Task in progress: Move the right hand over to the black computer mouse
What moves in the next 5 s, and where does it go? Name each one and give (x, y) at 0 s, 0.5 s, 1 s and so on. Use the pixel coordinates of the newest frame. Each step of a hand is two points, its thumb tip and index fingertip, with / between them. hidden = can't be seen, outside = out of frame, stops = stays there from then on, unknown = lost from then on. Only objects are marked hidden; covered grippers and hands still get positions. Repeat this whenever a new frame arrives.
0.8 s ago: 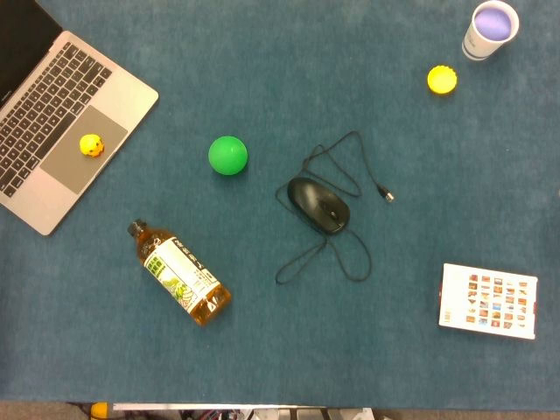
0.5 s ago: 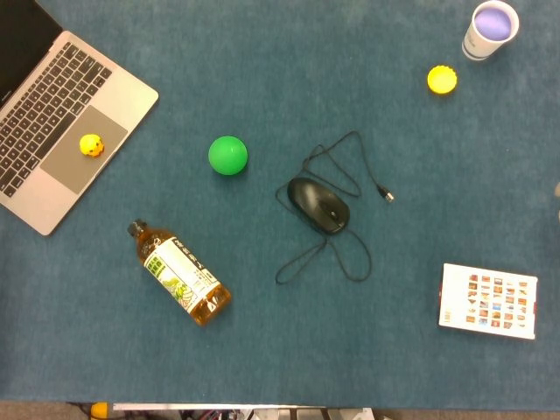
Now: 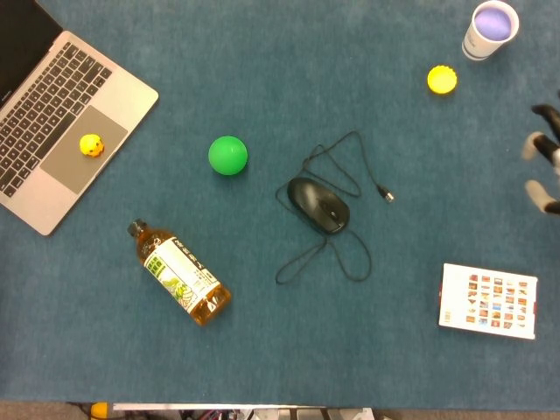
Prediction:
white five-fingered robot hand: (531, 186)/(527, 156) (446, 185)/(426, 142) (404, 179)/(380, 143) (385, 187)/(361, 151) (380, 187)/(356, 151) (382, 190)/(359, 154) (365, 198)/(343, 164) (363, 205)/(342, 175) (362, 210)/(342, 183) (359, 209)/(342, 186) (356, 206)/(345, 187)

